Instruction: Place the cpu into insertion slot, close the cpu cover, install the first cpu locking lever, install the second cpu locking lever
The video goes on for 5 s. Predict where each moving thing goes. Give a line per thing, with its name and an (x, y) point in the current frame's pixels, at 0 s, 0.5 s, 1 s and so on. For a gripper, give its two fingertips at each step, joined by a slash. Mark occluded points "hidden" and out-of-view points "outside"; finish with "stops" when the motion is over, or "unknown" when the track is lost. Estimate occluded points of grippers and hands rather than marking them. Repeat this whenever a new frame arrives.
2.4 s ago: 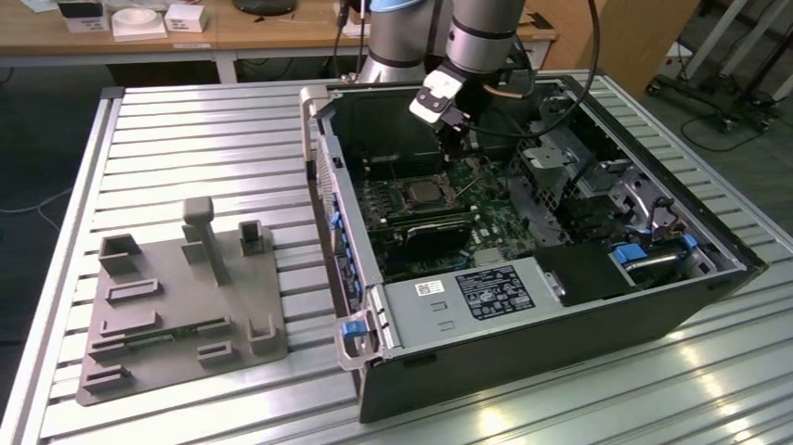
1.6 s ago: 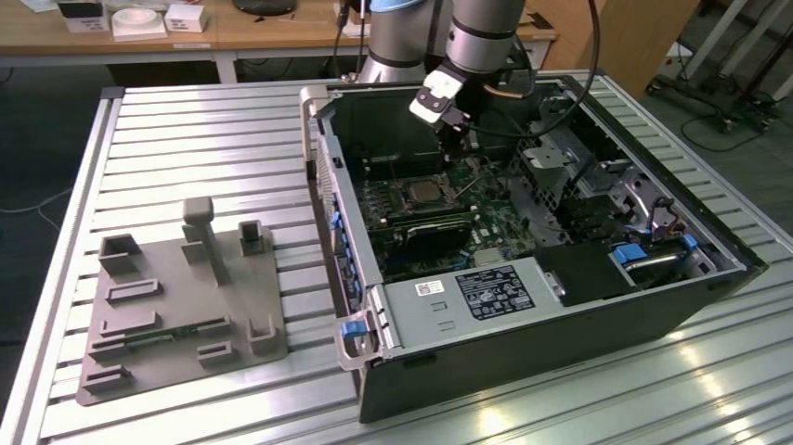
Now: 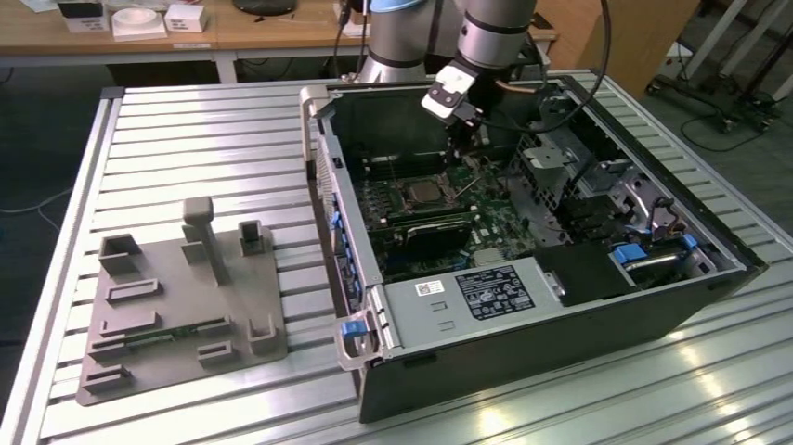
gripper: (450, 169)/(450, 169) (457, 168)/(457, 168) (458, 166)/(458, 166) (461, 165)/(461, 165) (465, 164)/(465, 164) (470, 163)/(470, 163) (476, 163)/(475, 162) (483, 161)/(483, 161) (488, 161)/(488, 161) (487, 165)/(487, 165) (485, 168)/(485, 168)

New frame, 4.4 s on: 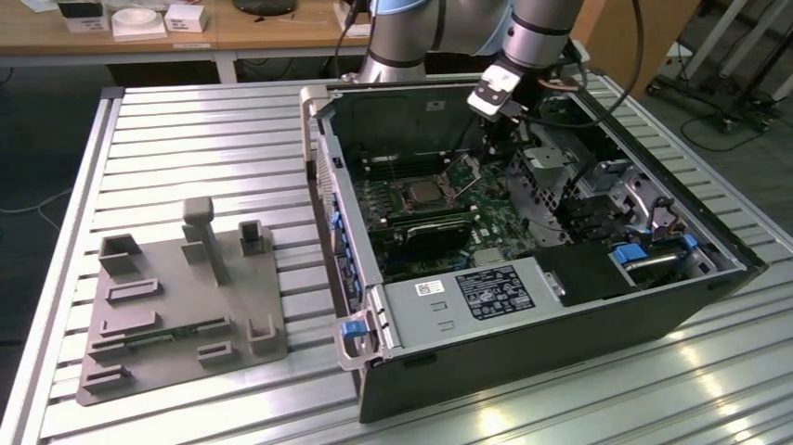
gripper: (487, 164)/(487, 164) (485, 168)/(485, 168) (484, 169)/(484, 168) (482, 169)/(482, 169) (480, 169)/(480, 169) (477, 170)/(477, 169) (474, 170)/(474, 170) (471, 171)/(471, 171) (467, 172)/(467, 172) (463, 173)/(463, 172) (459, 174)/(458, 173)

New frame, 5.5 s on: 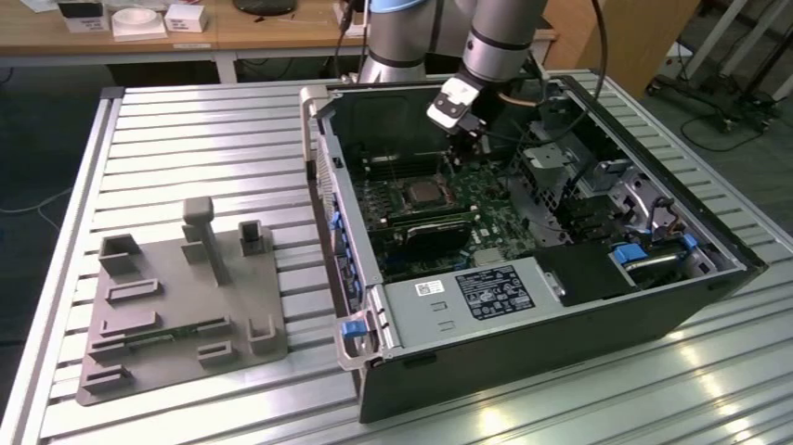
metal CPU locking lever: (454, 182) (450, 182) (447, 183) (445, 184) (442, 185) (439, 186) (437, 188) (435, 190) stops
gripper: (454, 175)/(454, 175) (450, 176)/(450, 176) (445, 178)/(445, 177) (438, 180)/(438, 180) (431, 183)/(430, 183) (425, 185)/(425, 185) (420, 186)/(420, 186) (418, 186)/(417, 186) stops

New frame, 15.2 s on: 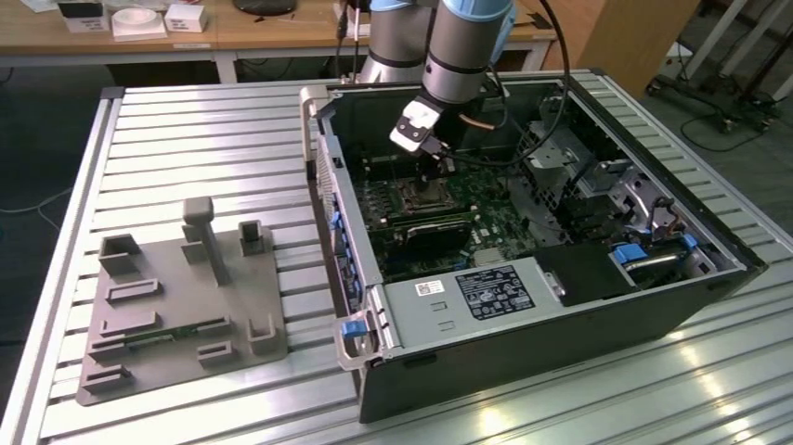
gripper: (423, 190)/(423, 190) (424, 187)/(424, 187) (425, 182)/(425, 182) (426, 176)/(426, 176) (428, 171)/(428, 170) (429, 167)/(428, 167) (428, 167)/(428, 167) (428, 167)/(428, 167) (427, 167)/(426, 167) (422, 168)/(422, 168) (418, 168)/(418, 168)

